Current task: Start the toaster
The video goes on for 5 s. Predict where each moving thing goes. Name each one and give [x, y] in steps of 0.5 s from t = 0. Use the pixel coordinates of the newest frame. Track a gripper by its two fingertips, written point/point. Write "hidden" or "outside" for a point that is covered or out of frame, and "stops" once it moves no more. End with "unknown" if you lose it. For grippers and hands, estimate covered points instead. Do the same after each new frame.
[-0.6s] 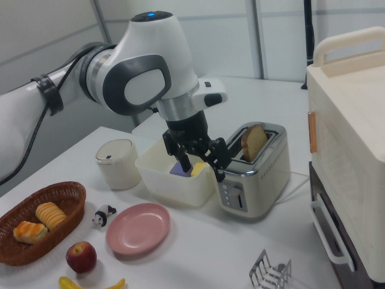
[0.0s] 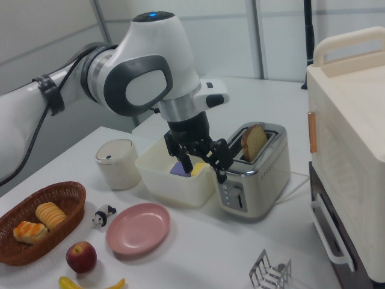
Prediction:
slice of bread: [254, 143] [254, 143] [254, 143] [254, 143] [254, 143] [254, 143] [254, 143] [254, 144] [254, 146] [255, 149] [256, 153]
toaster lever: [236, 191] [236, 191] [236, 191] [236, 191] [236, 191] [236, 191] [236, 192] [236, 194] [236, 196] [237, 199] [238, 204]
gripper: [223, 180]/[192, 171] [223, 180]/[192, 172] [225, 184]/[197, 175] [209, 190]/[208, 190] [223, 195]/[222, 195] [232, 195]/[232, 195] [238, 197]/[238, 197] [239, 197]/[239, 197] [237, 194]/[237, 194] [238, 202]/[238, 202] [241, 211]/[241, 211]

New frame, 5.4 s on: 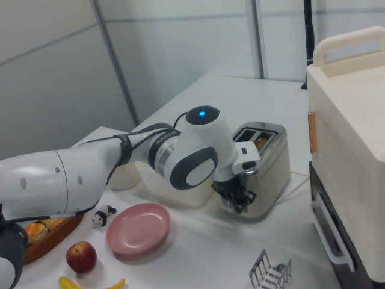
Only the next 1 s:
slice of bread: [256, 157] [255, 150] [255, 144]
toaster lever: [238, 208] [237, 201] [237, 194]
gripper: [241, 210]/[241, 210] [246, 197]/[245, 197] [238, 182]/[233, 180]

